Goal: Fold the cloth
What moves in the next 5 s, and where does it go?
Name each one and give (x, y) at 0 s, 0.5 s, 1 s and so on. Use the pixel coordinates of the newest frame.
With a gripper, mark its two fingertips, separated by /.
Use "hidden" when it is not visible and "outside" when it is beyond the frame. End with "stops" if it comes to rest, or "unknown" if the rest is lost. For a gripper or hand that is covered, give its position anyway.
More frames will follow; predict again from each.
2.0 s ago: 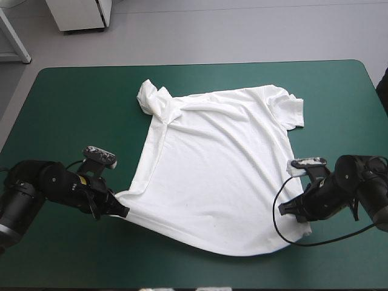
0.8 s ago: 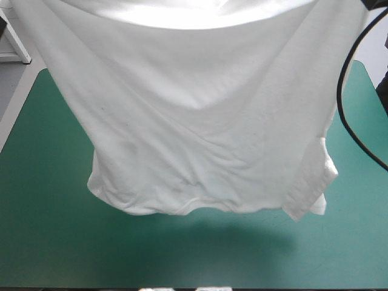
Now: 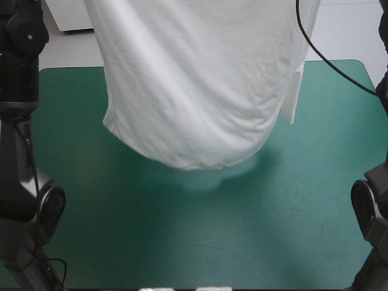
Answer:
white T-shirt: (199, 72) (213, 29) (213, 55) (216, 76) (214, 92) (210, 104) (211, 123) (215, 146) (218, 168) (217, 175) (217, 176)
left gripper: outside outside (129, 6)/(130, 9) (138, 53)/(139, 55) (136, 95)/(137, 97) (128, 135)/(128, 138) (121, 173)/(121, 176) (116, 210)/(116, 212) (111, 246)/(110, 248) (109, 249)/(102, 261) (110, 179)/(100, 194)
right gripper: outside outside (296, 18)/(296, 20) (289, 68)/(290, 71) (288, 99)/(289, 101) (290, 118)/(290, 121) (297, 155)/(297, 157) (306, 199)/(306, 201) (315, 243)/(316, 245) (315, 246)/(320, 258) (318, 189)/(324, 206)

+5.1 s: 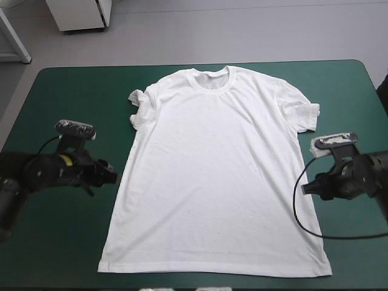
white T-shirt: (217, 176) (217, 176) (217, 176) (217, 176) (217, 176) (217, 176) (216, 175) (208, 155) (204, 115) (201, 73) (207, 44)
left gripper: (110, 168)/(100, 184) (135, 134)/(127, 150) (140, 134)/(135, 147) (143, 137)/(140, 147) (141, 142)/(140, 144) (141, 142)/(140, 144) (134, 136)/(133, 139) (106, 96)/(106, 99) (100, 57)/(100, 60) (97, 18)/(99, 21) (103, 9)/(104, 11)
right gripper: (319, 179)/(324, 198) (304, 146)/(308, 161) (298, 136)/(301, 150) (293, 135)/(296, 148) (291, 132)/(293, 143) (291, 142)/(292, 146) (288, 140)/(289, 142) (300, 94)/(301, 97) (304, 54)/(305, 57) (306, 15)/(307, 18) (309, 7)/(309, 10)

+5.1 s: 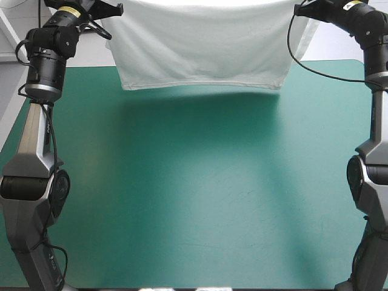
white T-shirt: (208, 40) (207, 81) (206, 101) (208, 114) (207, 131) (208, 146) (207, 151) (207, 153) stops
left gripper: (104, 8)/(105, 11) (124, 51)/(125, 54) (130, 93)/(130, 95) (125, 132)/(125, 134) (122, 168)/(121, 171) (118, 188)/(118, 191) (116, 181)/(114, 186) (114, 158)/(111, 167) (113, 136)/(107, 148) (114, 140)/(110, 149) (115, 145)/(114, 150)
right gripper: (309, 7)/(310, 10) (293, 57)/(294, 59) (291, 90)/(292, 92) (291, 128)/(292, 130) (294, 161)/(295, 163) (299, 182)/(300, 184) (302, 180)/(303, 187) (304, 167)/(307, 180) (307, 154)/(310, 173) (304, 149)/(308, 169) (300, 145)/(305, 164)

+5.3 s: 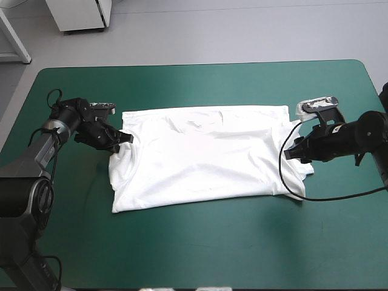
left gripper: (116, 149)/(116, 151) (142, 140)/(140, 143) (151, 144)/(149, 148) (157, 124)/(152, 134) (144, 104)/(136, 121) (140, 101)/(132, 119) (137, 100)/(129, 119) (135, 99)/(127, 119) (134, 100)/(125, 120) (113, 117)/(101, 135) (109, 169)/(97, 187)
right gripper: (298, 142)/(304, 161) (298, 142)/(304, 161) (301, 142)/(307, 161) (304, 141)/(310, 159) (300, 137)/(305, 151) (295, 143)/(298, 151) (296, 150)/(297, 152) (285, 142)/(286, 145) (264, 151)/(266, 155) (270, 129)/(275, 141) (312, 167)/(320, 184)

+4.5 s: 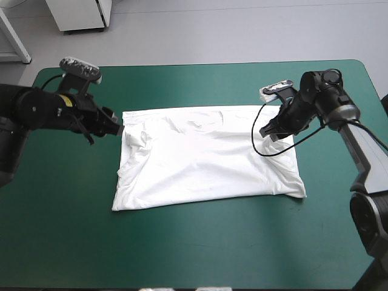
left gripper: (113, 115)/(101, 134) (109, 167)/(98, 186) (117, 193)/(107, 209) (129, 194)/(121, 207) (129, 198)/(124, 206) (129, 202)/(127, 206) (129, 203)/(128, 206) (123, 199)/(122, 202) (114, 193)/(113, 195) (104, 186)/(103, 188) (112, 159)/(110, 161)
right gripper: (269, 128)/(274, 140) (311, 166)/(318, 183) (321, 181)/(328, 198) (312, 178)/(317, 193) (305, 179)/(310, 193) (299, 180)/(303, 192) (293, 187)/(296, 194) (293, 189)/(294, 191) (295, 183)/(296, 185) (297, 177)/(298, 180) (291, 146)/(292, 148)

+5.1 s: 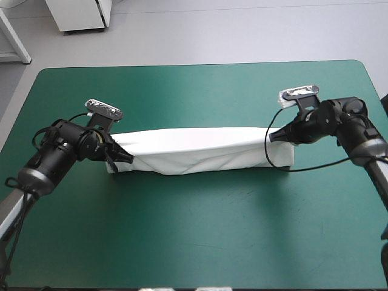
left gripper: (113, 153)/(112, 155) (124, 137)/(123, 140) (130, 135)/(128, 138) (138, 127)/(134, 134) (152, 124)/(149, 132) (177, 141)/(176, 144) (187, 152)/(186, 154) stops
right gripper: (289, 139)/(290, 141) (278, 124)/(279, 127) (283, 124)/(285, 129) (305, 118)/(309, 130) (327, 120)/(333, 137) (330, 126)/(336, 143) (323, 126)/(324, 142) (295, 127)/(291, 140) (279, 128)/(276, 139) (266, 133)/(264, 139) (264, 136)/(263, 139)

